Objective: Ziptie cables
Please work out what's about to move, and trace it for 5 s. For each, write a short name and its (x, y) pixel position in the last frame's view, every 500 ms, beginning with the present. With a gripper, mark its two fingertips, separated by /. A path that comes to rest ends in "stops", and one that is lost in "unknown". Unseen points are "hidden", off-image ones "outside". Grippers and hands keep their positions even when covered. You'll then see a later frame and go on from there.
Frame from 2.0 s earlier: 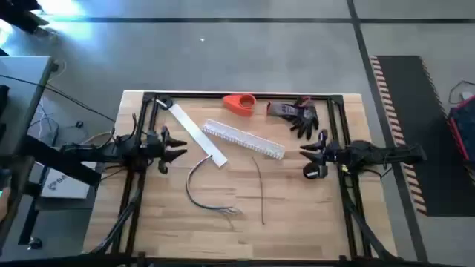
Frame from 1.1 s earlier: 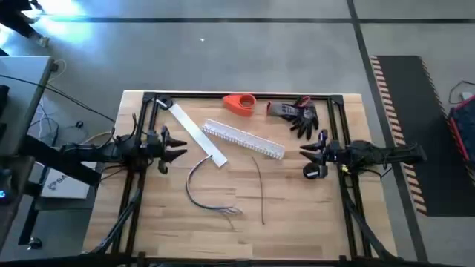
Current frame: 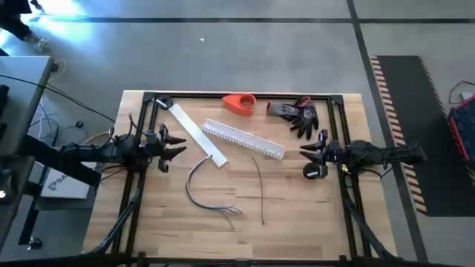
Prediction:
bundle of coloured wires: (197, 197) (197, 197) (197, 197) (197, 197) (197, 197) (220, 197) (263, 173) (240, 163) (263, 163) (261, 190) (256, 203)
left gripper: (186, 140)/(186, 148) (189, 139)/(189, 146) (199, 150)/(202, 159) (208, 150)/(207, 161) (209, 156)/(208, 158) (240, 159)/(240, 162) (260, 155)/(259, 158) (243, 137)/(242, 140) (272, 161)/(270, 164) (267, 168)/(265, 170) (257, 166)/(256, 168)

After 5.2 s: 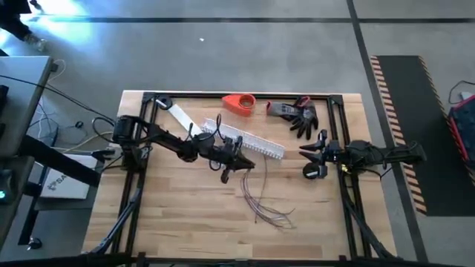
bundle of coloured wires: (256, 203) (257, 197) (257, 191) (258, 185) (258, 183) (258, 178) (259, 172) (269, 170) (271, 174) (273, 181) (267, 188)
black zip tie: (263, 188) (263, 188) (263, 188) (263, 188) (263, 188) (259, 187) (250, 185) (246, 185) stops
left gripper: (255, 165)/(255, 167) (257, 158)/(257, 160) (259, 151)/(259, 154) (260, 145)/(260, 147) (257, 141)/(257, 143) (254, 140)/(254, 142) (250, 144)/(250, 146) (244, 146)/(244, 148) (240, 152)/(240, 154) (236, 158)/(236, 161) (226, 171)/(226, 174)
right gripper: (299, 147)/(299, 153) (285, 149)/(285, 158) (270, 151)/(272, 163) (256, 154)/(258, 168) (250, 166)/(254, 175) (245, 168)/(250, 173) (247, 158)/(252, 161) (268, 160)/(270, 163) (278, 171)/(281, 173) (271, 178)/(273, 180) (263, 185)/(265, 187)

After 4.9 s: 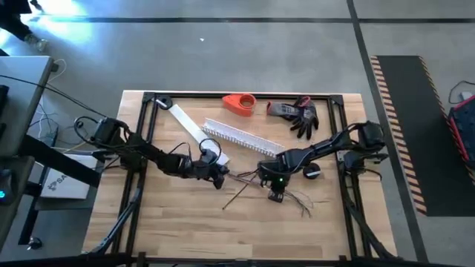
bundle of coloured wires: (269, 188) (260, 186) (258, 186) (258, 186) (257, 187) (257, 187) (256, 188) (249, 185) (242, 183) stops
black zip tie: (245, 185) (245, 185) (245, 185) (245, 185) (245, 185) (245, 185) (245, 185) (239, 184) stops
left gripper: (229, 169)/(228, 172) (217, 177)/(220, 182) (214, 189)/(218, 196) (214, 195)/(218, 201) (210, 193)/(213, 198) (206, 189)/(207, 195) (217, 202)/(219, 205) (212, 188)/(214, 190) (208, 174)/(210, 176) (219, 185)/(221, 190) (226, 192)/(227, 198)
right gripper: (263, 185)/(266, 187) (260, 185)/(262, 187) (257, 184)/(259, 186) (257, 184)/(259, 186) (257, 184)/(259, 186) (258, 184)/(260, 186) (263, 185)/(265, 187) (267, 187)/(269, 191) (272, 188)/(273, 195) (267, 185)/(268, 193) (262, 184)/(264, 193)

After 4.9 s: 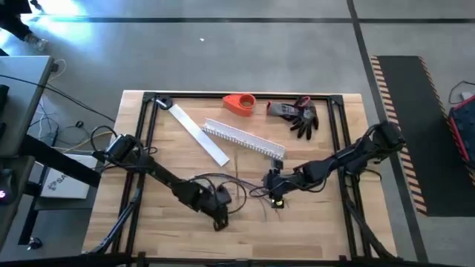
left gripper: (229, 194)/(229, 202) (217, 182)/(218, 186) (209, 175)/(211, 176) (208, 176)/(210, 177) (207, 177)/(209, 178) (207, 177)/(209, 178) (204, 180)/(214, 190) (221, 186)/(229, 193) (235, 186)/(240, 193) (239, 189)/(242, 192) (240, 192)/(241, 194)
right gripper: (263, 182)/(264, 192) (258, 189)/(262, 199) (252, 192)/(258, 201) (245, 189)/(251, 198) (239, 187)/(243, 196) (237, 186)/(241, 193) (241, 190)/(242, 193) (239, 188)/(240, 190) (240, 187)/(240, 190) (240, 188)/(241, 190) (244, 179)/(244, 186)

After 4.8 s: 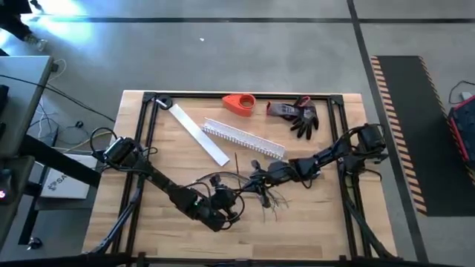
right gripper: (240, 188)/(241, 191) (250, 165)/(248, 178) (245, 180)/(245, 193) (242, 190)/(243, 199) (242, 193)/(242, 196) (240, 192)/(241, 195) (238, 189)/(239, 192) (237, 187)/(237, 189) (236, 186)/(237, 189) (236, 186)/(237, 189) (240, 168)/(240, 178)

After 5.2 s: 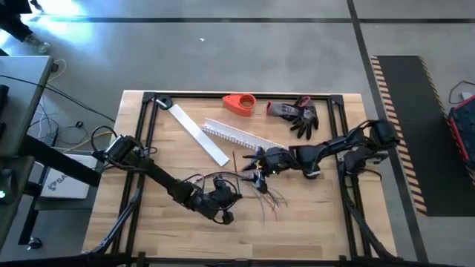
left gripper: (240, 194)/(242, 197) (240, 199)/(241, 201) (240, 198)/(241, 201) (240, 198)/(241, 200) (242, 193)/(243, 195) (240, 191)/(242, 193) (240, 191)/(242, 194) (240, 191)/(242, 193) (242, 189)/(243, 191) (244, 187)/(245, 189) (246, 185)/(247, 187)
right gripper: (242, 156)/(242, 171) (237, 156)/(237, 167) (236, 160)/(237, 167) (235, 164)/(237, 167) (237, 169)/(239, 171) (239, 174)/(240, 176) (242, 170)/(243, 172) (239, 170)/(241, 173) (238, 172)/(240, 175) (239, 175)/(241, 178) (240, 178)/(242, 181)

